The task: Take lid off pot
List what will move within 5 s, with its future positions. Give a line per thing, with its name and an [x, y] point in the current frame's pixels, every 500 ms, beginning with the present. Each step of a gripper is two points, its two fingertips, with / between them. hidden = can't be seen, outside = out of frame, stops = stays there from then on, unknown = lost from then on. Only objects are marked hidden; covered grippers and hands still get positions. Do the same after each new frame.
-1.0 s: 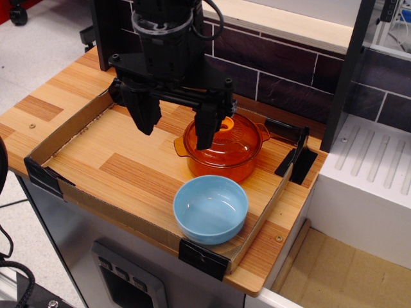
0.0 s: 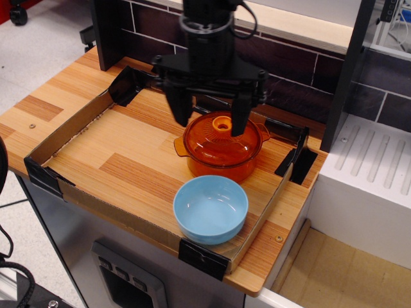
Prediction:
orange transparent lid: [222, 139] [222, 139] [222, 139] [225, 139] [229, 140] [234, 140] [208, 124] [175, 104] [141, 84] [138, 87] [139, 97]
orange transparent pot: [222, 148] [222, 148] [222, 148] [225, 149] [229, 152] [234, 154] stops
black robot gripper: [183, 125]/[236, 135] [194, 124]/[245, 133] [199, 126]/[250, 134] [206, 130]/[251, 137] [212, 134]/[249, 139] [219, 137]/[248, 140] [193, 122]/[219, 124] [160, 102]/[184, 103] [126, 82]/[148, 81] [123, 88]/[146, 86] [122, 103]/[150, 96]

